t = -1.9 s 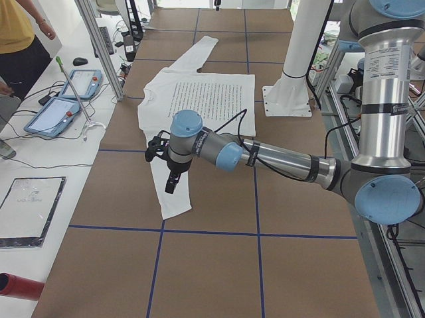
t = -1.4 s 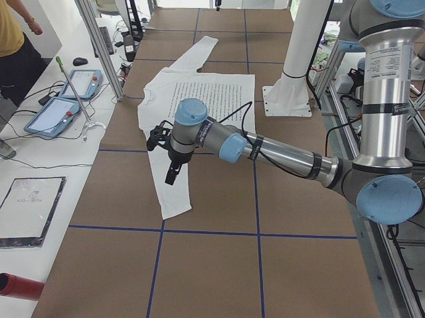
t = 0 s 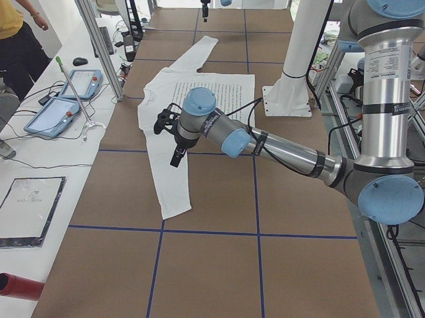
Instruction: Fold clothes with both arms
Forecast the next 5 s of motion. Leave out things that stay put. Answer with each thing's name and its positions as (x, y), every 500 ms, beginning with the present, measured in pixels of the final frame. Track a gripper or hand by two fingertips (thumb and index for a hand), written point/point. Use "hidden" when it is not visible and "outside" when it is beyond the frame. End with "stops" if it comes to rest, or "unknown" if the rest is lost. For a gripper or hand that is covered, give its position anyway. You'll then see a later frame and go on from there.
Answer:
hand on the right: (42, 28)/(45, 30) (31, 38)/(35, 40) (20, 48)/(25, 50) (14, 54)/(19, 57) (20, 52)/(24, 55) (26, 50)/(30, 53) (32, 48)/(36, 50) (39, 42)/(43, 44) (32, 48)/(36, 50) (18, 60)/(22, 63) (17, 61)/(21, 64)
robot's right gripper: (205, 24)/(204, 20) (203, 32)/(202, 27) (204, 37)/(204, 33) (206, 38)/(207, 34) (208, 39)/(208, 35) (208, 39)/(208, 36) (207, 38)/(207, 38) (203, 37)/(203, 37) (195, 47)/(195, 47) (179, 64)/(180, 64) (175, 85)/(175, 85)

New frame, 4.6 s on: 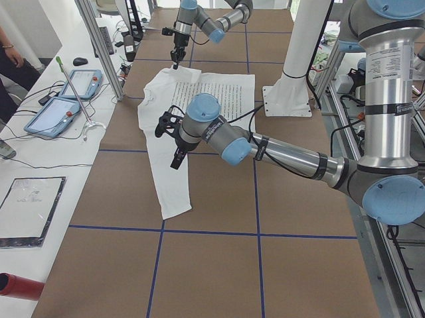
hand on the right: (14, 64)/(18, 67) (18, 60)/(22, 63) (22, 57)/(25, 60) (22, 57)/(25, 61) (21, 57)/(25, 61) (21, 57)/(25, 61) (21, 56)/(25, 60) stops
robot's left gripper: (174, 165)/(183, 146) (173, 166)/(183, 147) (172, 171)/(181, 152) (169, 180)/(177, 160) (166, 196)/(174, 177) (168, 207)/(173, 189) (169, 216)/(174, 200) (172, 217)/(175, 204) (175, 214)/(178, 203) (176, 200)/(176, 199) (176, 155)/(176, 154)
robot's right gripper: (175, 70)/(175, 70) (175, 88)/(175, 88) (178, 95)/(178, 95) (180, 100)/(182, 99) (175, 96)/(183, 94) (175, 75)/(183, 74) (178, 69)/(185, 68) (178, 68)/(185, 68) (178, 69)/(186, 68) (179, 69)/(186, 68) (180, 62)/(187, 61)

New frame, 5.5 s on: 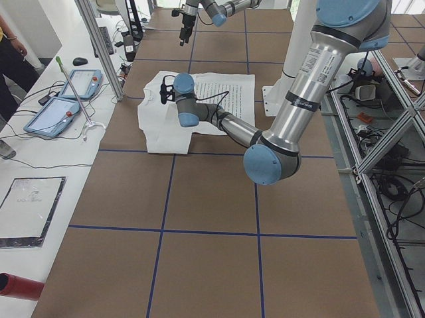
hand on the right: (19, 53)/(23, 56) (25, 51)/(28, 54) (29, 50)/(32, 53) (32, 49)/(36, 52) (36, 48)/(39, 52) (27, 40)/(31, 43) (17, 30)/(21, 33) (6, 21)/(10, 24) outside outside outside
robot's left gripper: (183, 104)/(183, 103) (188, 66)/(188, 66) (194, 63)/(194, 63) (197, 65)/(197, 65) (197, 64)/(196, 57) (200, 73)/(200, 63) (196, 89)/(198, 79) (197, 102)/(201, 87) stops
robot's right gripper: (182, 47)/(186, 44) (183, 42)/(187, 39) (182, 41)/(187, 37) (182, 41)/(186, 38) (183, 42)/(187, 38) (198, 52)/(204, 49) (226, 68)/(233, 65) (245, 75)/(251, 72) (248, 77)/(255, 74) stops

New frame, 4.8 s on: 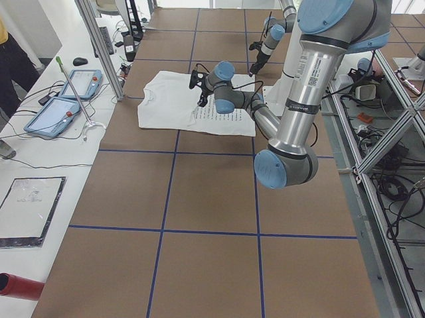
robot's left gripper: (199, 103)/(202, 88) (199, 103)/(202, 88) (199, 103)/(202, 87) (205, 108)/(206, 92) (225, 119)/(222, 105) (245, 132)/(240, 121) (251, 137)/(247, 127) (253, 137)/(249, 128) (254, 137)/(251, 130) (253, 131)/(253, 131) (261, 121)/(261, 120)
robot's right gripper: (250, 77)/(255, 75) (251, 77)/(255, 75) (253, 77)/(253, 77) (252, 73)/(252, 73) (251, 72)/(251, 72) (251, 72)/(251, 72) (251, 72)/(251, 72) (251, 72)/(251, 72) (251, 72)/(251, 72) (252, 72)/(252, 72) (255, 70)/(255, 70)

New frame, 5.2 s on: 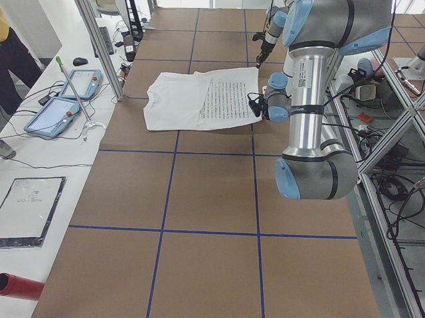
white long-sleeved shirt: (201, 100) (197, 100) (193, 101) (187, 101) (182, 101) (179, 101) stops
robot's left gripper: (263, 118)/(263, 118) (259, 109)/(259, 108) (235, 106)/(235, 105) (201, 107)/(201, 107) (174, 112)/(174, 111) (163, 118)/(163, 118) (159, 122)/(159, 122) (157, 123)/(157, 122) (153, 125)/(153, 122) (144, 125)/(144, 119) (141, 125)/(141, 118)
robot's right gripper: (257, 69)/(257, 69) (254, 63)/(254, 63) (238, 60)/(238, 60) (212, 58)/(212, 58) (189, 52)/(189, 52) (173, 58)/(173, 58) (169, 62)/(169, 62) (169, 64)/(169, 64) (167, 64)/(168, 63) (167, 61)/(171, 59) (190, 64)/(196, 62)

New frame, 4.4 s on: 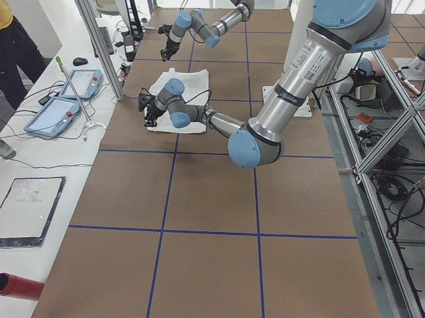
white long-sleeved shirt: (179, 102) (179, 102) (179, 102) (179, 102) (181, 101) (196, 96) (212, 91) (219, 89) (223, 88) (227, 87) (227, 87)
robot's left gripper: (146, 126)/(146, 119) (142, 125)/(141, 118) (140, 125)/(140, 119) (140, 125)/(140, 119) (140, 124)/(140, 117) (141, 121)/(141, 115) (153, 105)/(154, 99) (166, 101)/(166, 93) (194, 107)/(191, 99) (223, 113)/(219, 104) (230, 118)/(226, 109)
robot's right gripper: (165, 61)/(168, 60) (185, 61)/(190, 60) (199, 70)/(206, 67) (205, 74)/(210, 71) (204, 73)/(206, 72) (214, 69)/(215, 69) (251, 74)/(251, 74) (272, 74)/(272, 74) (260, 66)/(265, 62) (225, 53)/(233, 52) (212, 52)/(220, 50)

